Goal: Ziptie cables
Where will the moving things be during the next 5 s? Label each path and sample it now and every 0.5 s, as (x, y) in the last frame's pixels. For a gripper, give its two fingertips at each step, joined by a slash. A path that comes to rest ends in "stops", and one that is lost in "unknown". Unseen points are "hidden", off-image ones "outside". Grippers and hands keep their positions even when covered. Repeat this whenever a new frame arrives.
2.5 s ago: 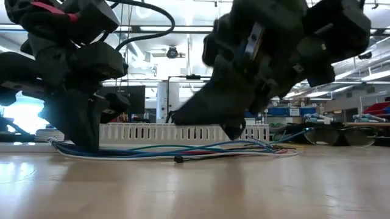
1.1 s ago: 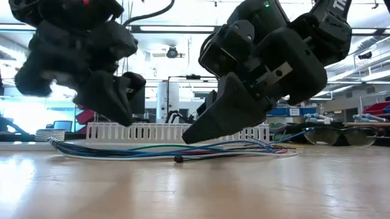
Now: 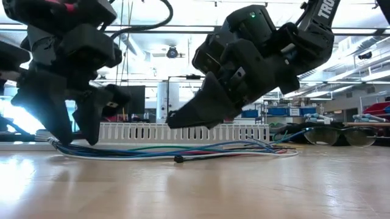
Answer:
bundle of multicolored cables: (177, 151) (180, 151) (192, 150) (195, 148) (197, 147) stops
black zip tie: (210, 157) (213, 158) (216, 156) (207, 154) (199, 152) (190, 150) (190, 150) (190, 150) (191, 150) (209, 150) (238, 151)
robot's left gripper: (92, 145)/(69, 144) (88, 158)/(82, 159) (117, 154)/(117, 154) (110, 151)/(110, 151) (118, 139)/(117, 141) (123, 122)/(118, 127) (145, 97)/(131, 93) (158, 143)/(152, 141) (163, 144)/(162, 142) (165, 158)/(165, 159) (153, 167)/(153, 167)
robot's right gripper: (169, 119)/(168, 122) (181, 42)/(181, 44) (209, 9)/(208, 12) (218, 9)/(217, 12) (221, 4)/(220, 7) (225, 19)/(225, 22) (226, 20)/(225, 23) (228, 20)/(227, 23) (239, 37)/(237, 38) (244, 37)/(242, 39) (241, 29)/(239, 32)

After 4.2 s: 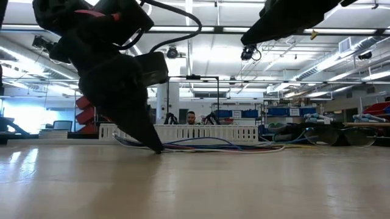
black zip tie: (192, 150) (221, 151) (240, 151) (245, 152) (251, 153) (253, 153) (253, 153) (252, 153) (249, 153) (254, 154) (257, 154)
robot's left gripper: (161, 153)/(160, 152) (156, 163)/(156, 164) (158, 154)/(158, 155) (159, 103)/(159, 103) (131, 128)/(129, 128) (149, 136)/(143, 141) (152, 140)/(146, 144) (150, 151)/(144, 154) (148, 156)/(145, 157) (149, 142)/(149, 142) (145, 141)/(145, 141)
robot's right gripper: (244, 37)/(242, 39) (244, 35)/(241, 38) (241, 28)/(239, 31) (243, 28)/(241, 31) (246, 41)/(244, 43) (247, 43)/(245, 45) (250, 48)/(248, 49) (251, 49)/(248, 51) (250, 49)/(248, 51) (252, 51)/(250, 53) (257, 60)/(256, 61)

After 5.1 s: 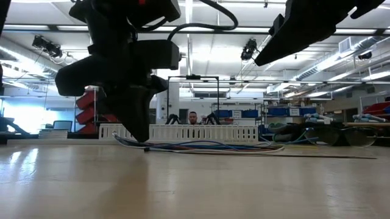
black zip tie: (257, 154) (257, 154) (257, 154) (257, 154) (254, 153) (248, 153) stops
robot's left gripper: (145, 141)/(144, 142) (146, 146)/(140, 149) (149, 147)/(143, 150) (149, 154)/(144, 156) (148, 153)/(148, 153) (145, 148)/(145, 148) stops
robot's right gripper: (257, 60)/(256, 61) (257, 60)/(255, 61) (257, 60)/(255, 61) (257, 59)/(255, 61) (257, 59)/(255, 61) (270, 79)/(269, 80) (282, 115)/(280, 115) (299, 135)/(295, 135) (321, 152)/(308, 150) (327, 162)/(323, 161) (325, 161)/(325, 161)

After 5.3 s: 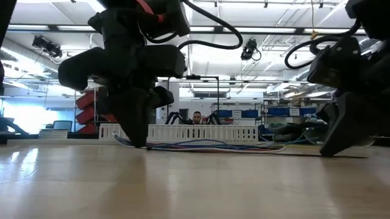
black zip tie: (255, 153) (271, 156) (269, 156) (268, 156) (268, 156) (268, 156) (268, 153) (248, 153) stops
robot's left gripper: (140, 147)/(140, 147) (141, 148)/(141, 148) (150, 146)/(149, 146) (149, 146)/(141, 147) (149, 151)/(141, 151) (146, 158)/(141, 159) (152, 146)/(152, 146) (142, 141)/(141, 141) (124, 147)/(124, 147) (134, 139)/(134, 139) (137, 142)/(137, 142)
robot's right gripper: (328, 156)/(328, 156) (354, 159)/(354, 159) (355, 160)/(355, 160) (354, 160)/(354, 160) (354, 160)/(354, 160) (353, 160)/(353, 160) (342, 155)/(341, 155) (285, 100)/(280, 105) (275, 103)/(270, 108) (263, 103)/(263, 103) (214, 134)/(214, 134)

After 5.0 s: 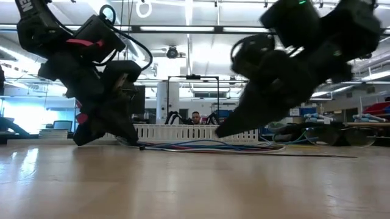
black zip tie: (248, 153) (248, 153) (248, 153) (238, 151) (233, 150) (233, 150) (233, 150) (233, 150) (233, 150) (234, 150) (236, 150)
robot's left gripper: (137, 142)/(137, 142) (135, 154)/(135, 154) (133, 155)/(133, 155) (133, 154)/(133, 154) (136, 152)/(136, 152) (131, 153)/(131, 152) (134, 152)/(130, 153) (141, 146)/(137, 149) (146, 149)/(142, 152) (143, 151)/(143, 151) (149, 145)/(149, 145)
robot's right gripper: (214, 134)/(214, 134) (164, 127)/(164, 127) (163, 144)/(163, 144) (175, 151)/(175, 151) (156, 128)/(156, 128) (153, 126)/(155, 127) (155, 130)/(157, 131) stops

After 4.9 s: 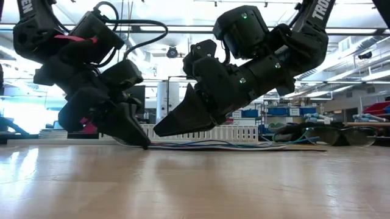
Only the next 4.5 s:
black zip tie: (235, 150) (239, 150) (241, 150) (240, 150) (247, 151) (259, 153) (272, 155) stops
robot's left gripper: (148, 146)/(148, 146) (151, 144)/(151, 144) (152, 144)/(152, 144) (152, 143)/(152, 143) (153, 142)/(153, 142) (163, 128)/(163, 128) (155, 130)/(155, 130) (155, 131)/(155, 131) (155, 130)/(155, 130) (144, 100)/(144, 100)
robot's right gripper: (154, 129)/(156, 131) (155, 129)/(156, 131) (164, 141)/(166, 140) (175, 150)/(177, 147) (179, 155)/(181, 153) (183, 163)/(183, 163) (197, 116)/(197, 116) (201, 112)/(201, 112) (179, 83)/(180, 91) (166, 119)/(169, 122)

